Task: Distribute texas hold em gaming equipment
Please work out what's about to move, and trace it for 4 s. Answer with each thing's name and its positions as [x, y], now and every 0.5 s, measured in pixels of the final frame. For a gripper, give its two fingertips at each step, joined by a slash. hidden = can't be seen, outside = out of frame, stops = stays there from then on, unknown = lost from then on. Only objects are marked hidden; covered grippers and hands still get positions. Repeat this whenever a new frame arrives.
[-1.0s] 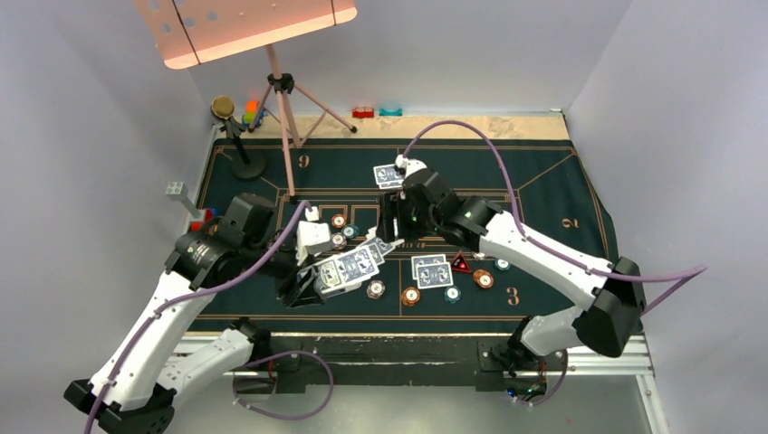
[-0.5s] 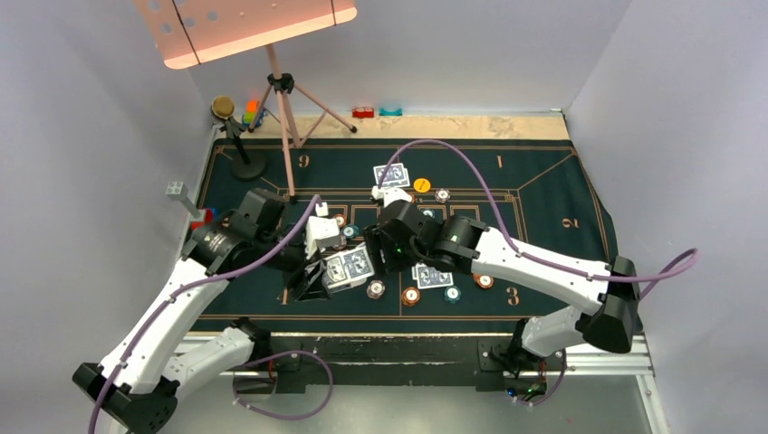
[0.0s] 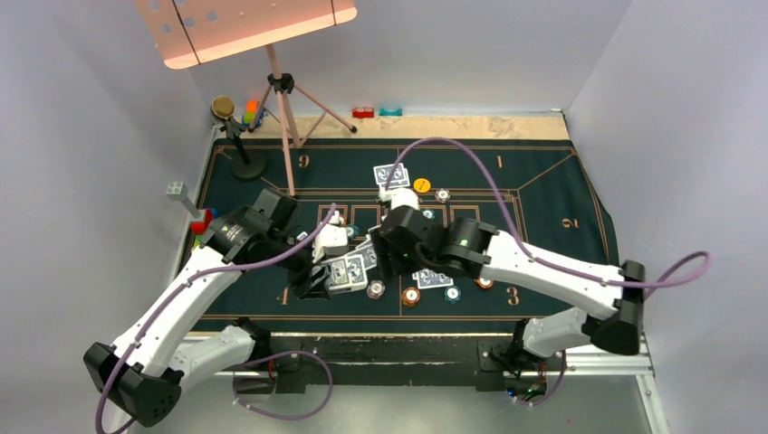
deck of playing cards in box: [338, 276] [340, 299] [338, 309] stops
left gripper: [326, 295]/[324, 263] [329, 315]/[332, 285] [329, 321]/[332, 294] [315, 276]/[327, 254] [287, 241]/[297, 225] [286, 235]/[295, 218] [283, 233]/[291, 215] [277, 234]/[287, 216] [272, 235]/[282, 217]
right gripper: [385, 278]/[376, 248] [434, 258]/[433, 236] [438, 251]/[439, 228] [450, 235]/[456, 217] [480, 218]/[491, 205] [493, 208]/[504, 207] [499, 203]/[512, 207] stops

